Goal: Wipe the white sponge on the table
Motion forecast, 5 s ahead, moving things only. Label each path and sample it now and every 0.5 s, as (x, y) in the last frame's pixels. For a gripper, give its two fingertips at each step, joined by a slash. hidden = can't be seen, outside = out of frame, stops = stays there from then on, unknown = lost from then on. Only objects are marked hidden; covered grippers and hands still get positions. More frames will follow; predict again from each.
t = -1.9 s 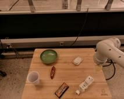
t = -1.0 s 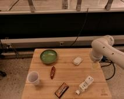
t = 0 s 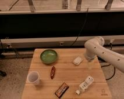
robot's right gripper: (88, 67)/(82, 55) (88, 67)/(81, 56) (87, 66)/(80, 56) (85, 66)/(78, 56) (83, 66)/(77, 56) (82, 66)/(75, 57) (81, 66)/(75, 57) (81, 66)/(74, 57) (81, 67)/(74, 58) (80, 66)/(74, 59) (78, 66)/(74, 60)

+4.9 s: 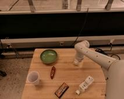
robot's right gripper: (79, 66)/(74, 59) (76, 64)/(75, 62) (77, 64)/(76, 64) (78, 64)/(77, 63) (79, 64)/(77, 62) (81, 65)/(77, 61) (83, 67)/(75, 58) (84, 67)/(75, 58) (83, 67)/(75, 59) (82, 67)/(74, 59) (82, 67)/(74, 59)

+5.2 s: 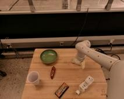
robot's right gripper: (82, 67)/(74, 59) (81, 67)/(73, 59) (81, 67)/(73, 59) (78, 65)/(74, 61) (77, 64)/(77, 63) (77, 64)/(76, 64) (76, 65)/(76, 64) (79, 65)/(78, 64) (78, 65)/(78, 64) (79, 64)/(78, 64) (81, 65)/(77, 61)

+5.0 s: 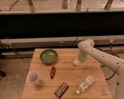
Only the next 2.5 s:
robot's right gripper: (81, 65)/(77, 61) (82, 64)/(73, 56) (81, 64)/(72, 56) (81, 64)/(72, 56) (78, 62)/(74, 59) (77, 60)/(76, 60)

